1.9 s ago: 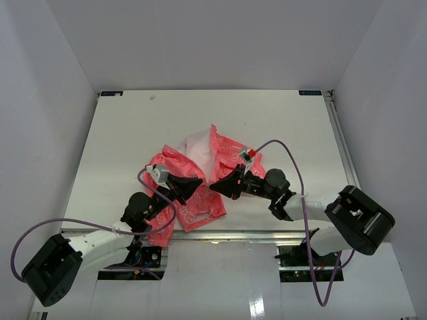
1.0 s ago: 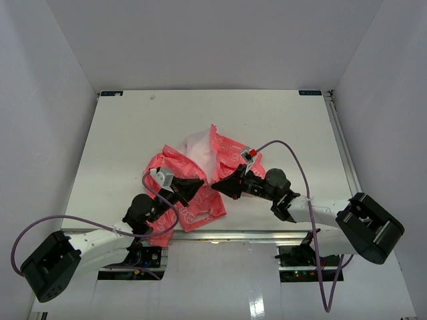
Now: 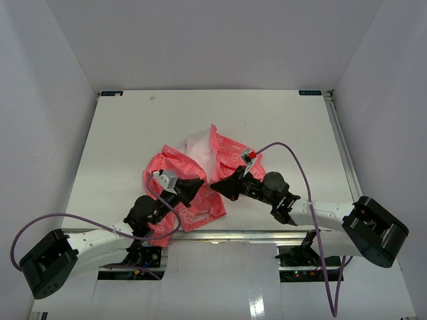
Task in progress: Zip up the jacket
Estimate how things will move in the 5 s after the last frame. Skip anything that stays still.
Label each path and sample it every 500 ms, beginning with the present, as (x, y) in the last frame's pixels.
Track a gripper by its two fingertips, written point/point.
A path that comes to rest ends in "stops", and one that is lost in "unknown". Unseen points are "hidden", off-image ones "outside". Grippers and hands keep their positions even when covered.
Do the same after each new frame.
robot's left gripper: (204, 180)/(204, 180) (206, 182)/(206, 182) (207, 181)/(207, 181) (206, 180)/(206, 180) (208, 185)/(208, 185) (211, 184)/(211, 184) (211, 184)/(212, 185) (210, 186)/(210, 186) (211, 188)/(211, 188) (214, 190)/(214, 190) (216, 191)/(216, 191)

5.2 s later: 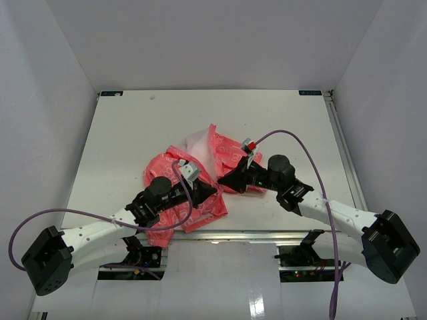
robot's left gripper: (217, 190)/(217, 190) (219, 191)/(219, 191) (217, 194)/(217, 194) (214, 198)/(214, 198) (213, 198)/(213, 198) (213, 198)/(213, 198) (214, 198)/(214, 198) (213, 198)/(213, 198) (210, 195)/(210, 195) (210, 194)/(210, 194) (211, 197)/(211, 197)
robot's right gripper: (218, 179)/(218, 179) (217, 178)/(217, 178) (216, 180)/(217, 178) (228, 179)/(233, 173) (218, 195)/(223, 189) (217, 196)/(221, 190) (215, 197)/(218, 191) (215, 195)/(215, 195) (209, 190)/(209, 190) (207, 192)/(211, 188) (219, 179)/(227, 167)

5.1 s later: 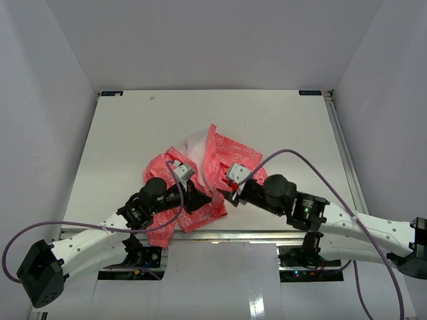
robot's right gripper: (217, 188)/(224, 174) (225, 207)/(228, 195) (221, 207)/(224, 196) (218, 209)/(220, 199) (214, 204)/(216, 196) (215, 201)/(216, 196) (214, 201)/(216, 194) (214, 202)/(216, 194) (215, 198)/(216, 194) (217, 195)/(218, 193) (217, 194)/(217, 194)

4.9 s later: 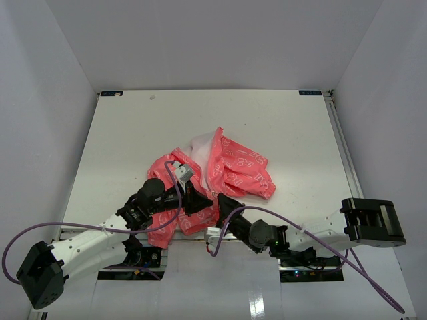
robot's left gripper: (213, 202)/(213, 202) (213, 200)/(213, 200) (213, 198)/(213, 198) (213, 200)/(213, 200) (211, 199)/(211, 199) (213, 205)/(213, 205) (213, 209)/(213, 209) (206, 216)/(207, 217) (205, 211)/(209, 214) (204, 206)/(210, 211) (209, 209)/(209, 210)
robot's right gripper: (217, 194)/(217, 194) (214, 190)/(214, 190) (218, 187)/(218, 187) (214, 185)/(214, 185) (207, 181)/(207, 181) (211, 167)/(211, 167) (213, 173)/(217, 165) (221, 206)/(225, 202) (215, 206)/(218, 202) (215, 207)/(218, 204) (213, 210)/(216, 207)

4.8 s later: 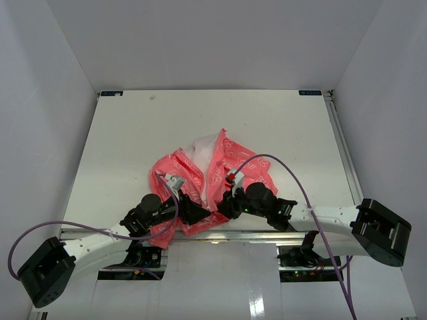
robot's left gripper: (205, 208)/(211, 212) (208, 209)/(208, 209) (208, 213)/(208, 213) (209, 213)/(209, 213) stops
robot's right gripper: (214, 208)/(217, 205) (216, 208)/(219, 204) (215, 192)/(219, 188) (209, 200)/(212, 196) (207, 203)/(209, 199) (207, 204)/(209, 199) (208, 205)/(210, 201) (207, 206)/(208, 203) (208, 204)/(208, 204) (210, 202)/(210, 202) (208, 207)/(208, 206)

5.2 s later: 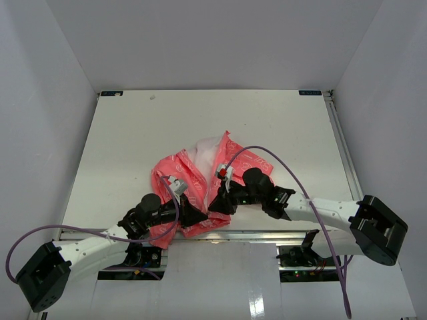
pink patterned jacket: (206, 187) (206, 187) (206, 187) (206, 187) (206, 187) (206, 187) (209, 187) (213, 176) (215, 167) stops
robot's left gripper: (208, 216)/(208, 216) (208, 216)/(208, 216) (208, 216)/(208, 216) (209, 214)/(209, 214) (210, 214)/(210, 214) (210, 214)/(210, 214) (210, 213)/(210, 213) (210, 203)/(210, 203) (210, 204)/(210, 204) (204, 211)/(210, 214) (199, 168)/(213, 170)
robot's right gripper: (208, 208)/(208, 207) (207, 209)/(208, 208) (207, 210)/(207, 210) (207, 202)/(207, 202) (205, 195)/(205, 195) (201, 179)/(201, 179) (209, 145)/(209, 145) (211, 119)/(211, 119) (225, 79)/(225, 79) (226, 86)/(231, 83) (224, 132)/(234, 129)

